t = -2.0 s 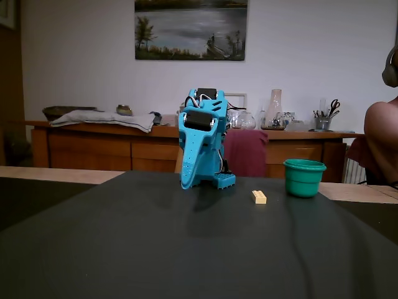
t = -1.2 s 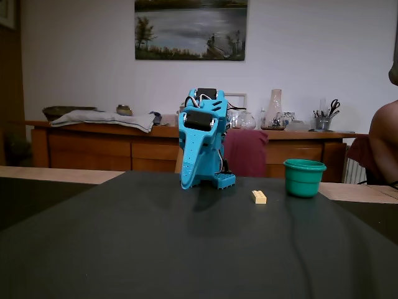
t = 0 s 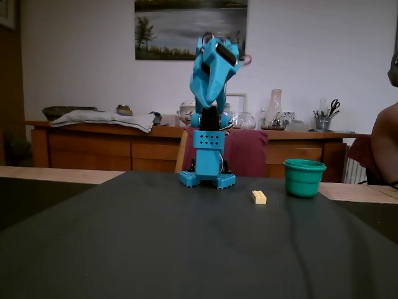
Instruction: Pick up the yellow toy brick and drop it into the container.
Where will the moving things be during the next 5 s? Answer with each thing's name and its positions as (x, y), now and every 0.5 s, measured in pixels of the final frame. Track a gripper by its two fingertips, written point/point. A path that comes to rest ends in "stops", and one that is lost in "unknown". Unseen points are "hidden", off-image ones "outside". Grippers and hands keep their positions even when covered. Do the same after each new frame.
yellow toy brick: (259, 197) (259, 197) (259, 197) (259, 197) (259, 197) (259, 197) (257, 197) (251, 197) (248, 197) (267, 174) (274, 150)
gripper: (209, 104)/(209, 103) (234, 135)/(234, 135) (252, 158)/(252, 158) (247, 168)/(248, 168) (257, 188)/(257, 189) (248, 195)/(265, 196) (243, 198)/(264, 200) (244, 199)/(255, 199) (243, 198)/(248, 198) (262, 177)/(267, 177) (268, 153)/(274, 153)

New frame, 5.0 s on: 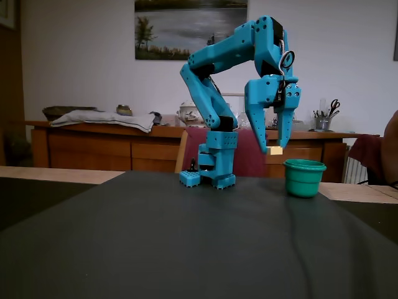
yellow toy brick: (274, 150) (286, 139) (298, 129) (307, 134) (312, 140) hidden hidden hidden hidden hidden hidden
gripper: (268, 153)/(274, 153) (283, 152)/(287, 151) (294, 131)/(298, 130) (299, 132)/(302, 131) (306, 143)/(310, 142) (308, 145)/(315, 143) (311, 146)/(312, 146) (261, 94)/(261, 94) (195, 118)/(195, 118) (185, 178)/(185, 178) (185, 187)/(185, 187)

